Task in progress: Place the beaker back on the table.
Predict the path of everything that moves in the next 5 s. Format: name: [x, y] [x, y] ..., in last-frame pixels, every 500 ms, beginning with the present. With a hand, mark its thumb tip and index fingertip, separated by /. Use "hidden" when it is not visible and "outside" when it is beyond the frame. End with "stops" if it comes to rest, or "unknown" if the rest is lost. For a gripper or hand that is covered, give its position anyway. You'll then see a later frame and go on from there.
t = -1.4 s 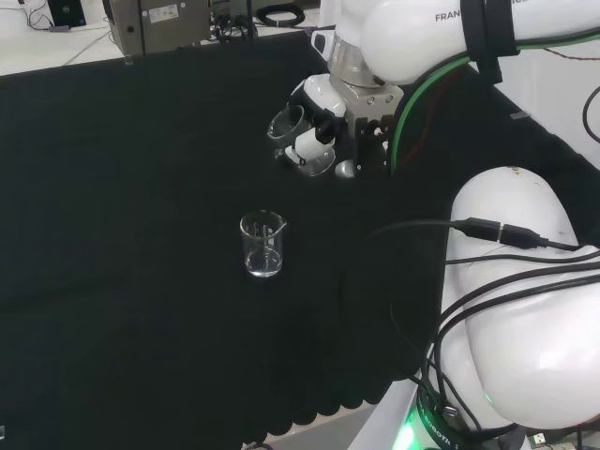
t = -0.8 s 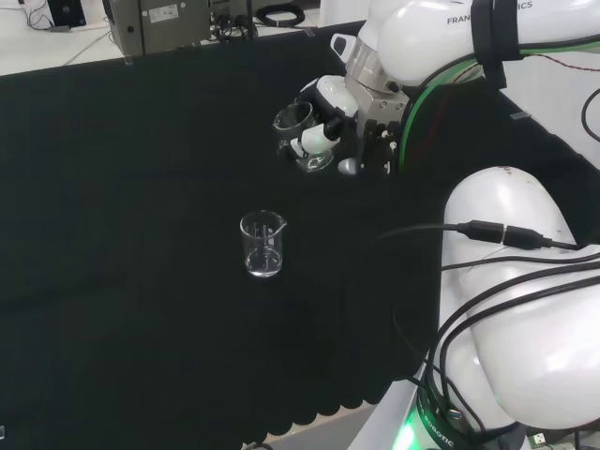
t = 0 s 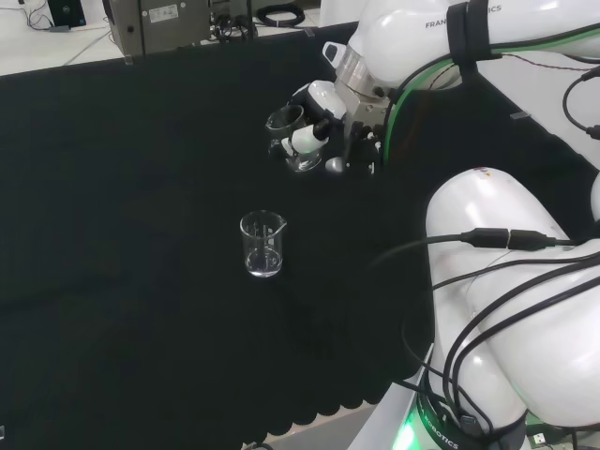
clear glass beaker: [294, 139] [280, 146] [272, 158] [270, 167] [271, 172] [275, 173] [276, 169] [269, 170] [268, 173] [272, 172] [276, 170]
white and black robot hand: [275, 150]/[281, 114] [261, 155]/[268, 121] [256, 168]/[261, 134] [255, 177]/[259, 143] [256, 182]/[260, 148] [260, 183]/[264, 149] [260, 178]/[267, 145] [253, 178]/[260, 146] [253, 183]/[258, 150] [261, 180]/[263, 142] [269, 178]/[267, 135]

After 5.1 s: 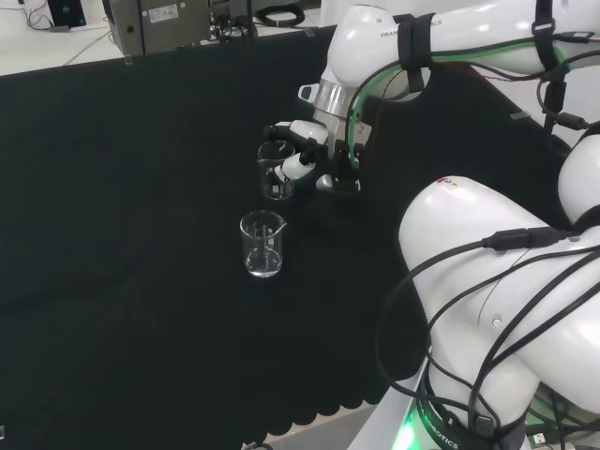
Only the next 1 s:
white and black robot hand: [271, 177]/[268, 133] [277, 154]/[277, 110] [288, 116]/[289, 67]

